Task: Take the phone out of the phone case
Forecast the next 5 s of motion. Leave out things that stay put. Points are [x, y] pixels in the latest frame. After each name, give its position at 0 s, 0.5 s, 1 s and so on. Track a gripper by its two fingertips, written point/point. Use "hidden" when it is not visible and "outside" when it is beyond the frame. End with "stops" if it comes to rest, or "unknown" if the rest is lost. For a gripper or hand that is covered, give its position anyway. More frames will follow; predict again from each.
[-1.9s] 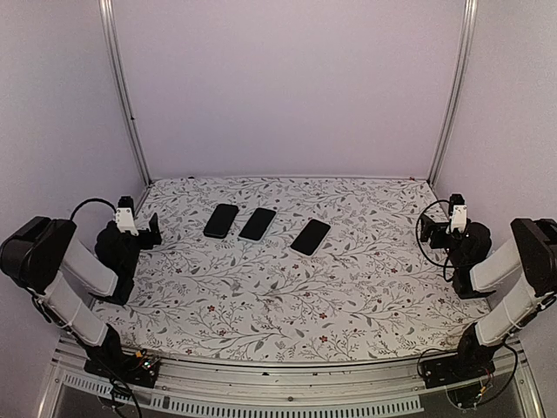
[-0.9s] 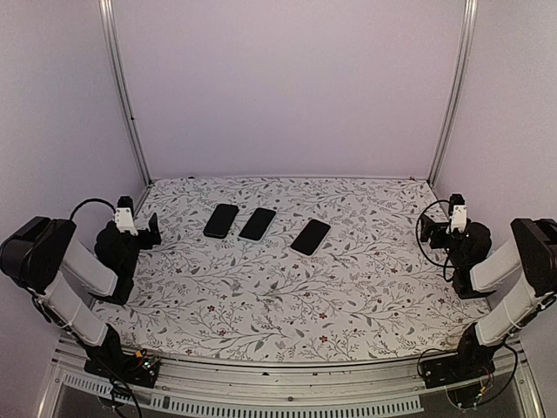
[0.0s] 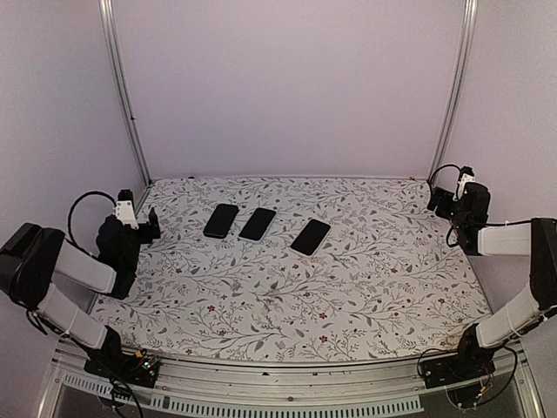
black phone in white case: [311, 237] [311, 237] [311, 237] [311, 237] [311, 237] [310, 237] [308, 237] [307, 236] [305, 237] [302, 240] [299, 243]
robot's left gripper: [123, 210]/[154, 209] [144, 170]/[176, 170] [163, 185]/[193, 183] [196, 203]/[223, 201] [200, 209]/[227, 207] [196, 207]/[223, 205] stops
robot's right gripper: [434, 190]/[461, 199] [424, 180]/[449, 192] [370, 182]/[397, 191] [329, 209]/[357, 217] [311, 226]/[339, 236] [301, 230]/[328, 240] [296, 225]/[324, 233] [292, 222]/[320, 228] [289, 221]/[318, 225] [276, 227]/[304, 226] [268, 236]/[297, 230]

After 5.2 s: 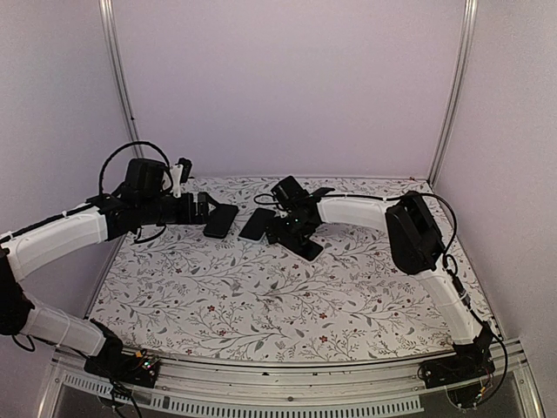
black phone in white case: [298, 245] [298, 248] [296, 248] [294, 249] [295, 251] [295, 254] [291, 254] [270, 245] [251, 234] [247, 233] [243, 231]
robot's left gripper: [193, 209]/[220, 208] [194, 211]/[221, 209] [195, 213]/[222, 211] [200, 223]/[226, 217] [212, 234]/[235, 221] [217, 245]/[238, 227] [223, 251]/[241, 231] [234, 255]/[249, 234] [242, 246]/[249, 232] [245, 236]/[246, 234] [243, 234]/[244, 231]
robot's right gripper: [267, 238]/[296, 232] [268, 246]/[296, 236] [285, 259]/[310, 245] [292, 264]/[317, 250] [295, 266]/[316, 254] [296, 270]/[317, 258] [291, 270]/[313, 260] [267, 259]/[289, 250] [249, 252]/[272, 243] stops

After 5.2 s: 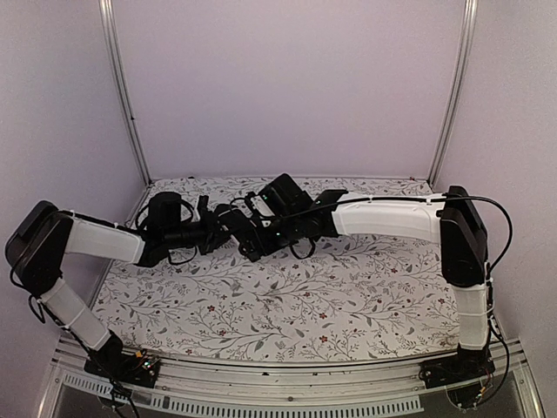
black phone in white case: [241, 231] [241, 227] [240, 222] [240, 218] [239, 214] [239, 210] [238, 206] [238, 202] [238, 198] [237, 193] [237, 189]
robot's left gripper: [238, 229]/[239, 227] [217, 209]/[218, 207] [208, 202]/[209, 200] [209, 203]/[209, 201] [210, 202]/[210, 200] [212, 195]/[212, 193] [220, 187]/[220, 186] [224, 182]/[223, 181] [224, 180]/[223, 179] stops
robot's right gripper: [242, 250]/[272, 237] [248, 228]/[280, 215] [253, 217]/[283, 211] [257, 212]/[281, 211] [262, 203]/[278, 208] [260, 197]/[270, 204] [259, 199]/[265, 206] [261, 201]/[261, 205] [264, 201]/[263, 203] stops

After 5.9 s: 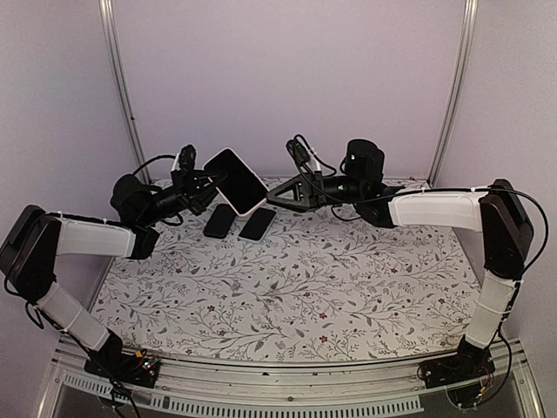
robot's right gripper: [270, 196]/[269, 199] [270, 195]/[270, 198] [279, 194]/[281, 199] [273, 198]/[276, 203] [272, 193]/[273, 196] [267, 189]/[267, 191] [264, 195]/[265, 197] [266, 192]/[267, 195] stops

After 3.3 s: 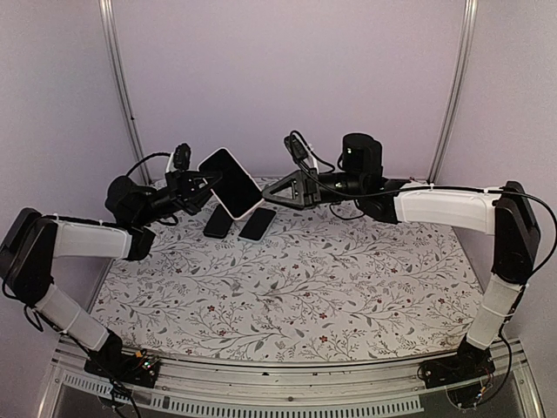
black phone in white case: [231, 184] [232, 184] [233, 184] [234, 184] [235, 184] [236, 185] [237, 185] [239, 185] stops
robot's left gripper: [223, 178]/[222, 176] [223, 176]/[221, 175] [223, 176]/[221, 174] [223, 176]/[221, 174] [221, 167]/[219, 166] [225, 173]/[223, 172] [227, 178]/[226, 176] [229, 177]/[228, 175] [233, 176]/[231, 174] [236, 178]/[234, 176] [237, 179]/[235, 177]
robot's right gripper: [265, 194]/[266, 196] [266, 192]/[267, 195] [267, 192]/[268, 195] [267, 192]/[269, 195] [273, 200]/[277, 203] [278, 197]/[281, 200] [265, 192]/[263, 192] [260, 197]/[258, 197] [262, 198]/[260, 199] [266, 201]/[260, 201] [271, 205]/[264, 205]

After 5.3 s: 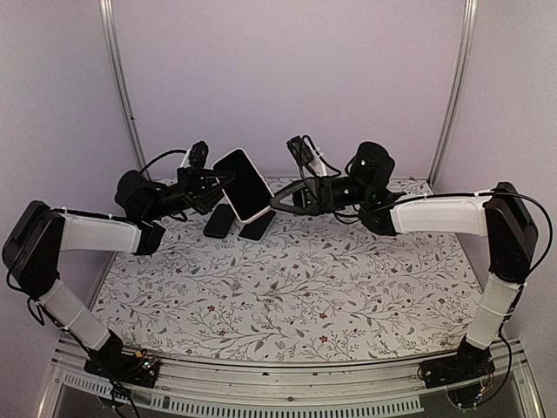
black phone in white case: [243, 185] [242, 184] [242, 183] [241, 182] [239, 182] [235, 179] [231, 175] [235, 185] [240, 197] [238, 196] [235, 194]
robot's left gripper: [237, 179]/[235, 177] [235, 177]/[234, 175] [235, 175]/[233, 173] [235, 175]/[233, 173] [232, 176]/[230, 174] [230, 175]/[228, 173] [223, 168]/[221, 166] [232, 182]/[231, 181] [234, 188]/[233, 187] [234, 190]/[233, 189] [228, 186]/[228, 185]
robot's right gripper: [273, 202]/[268, 202] [272, 199]/[270, 200] [272, 201]/[270, 201] [272, 199]/[268, 200] [272, 198]/[271, 200] [274, 196]/[275, 199] [278, 201]/[282, 206] [282, 197]/[285, 201] [264, 197]/[270, 197] [263, 204]/[270, 204] [264, 204]/[271, 204]

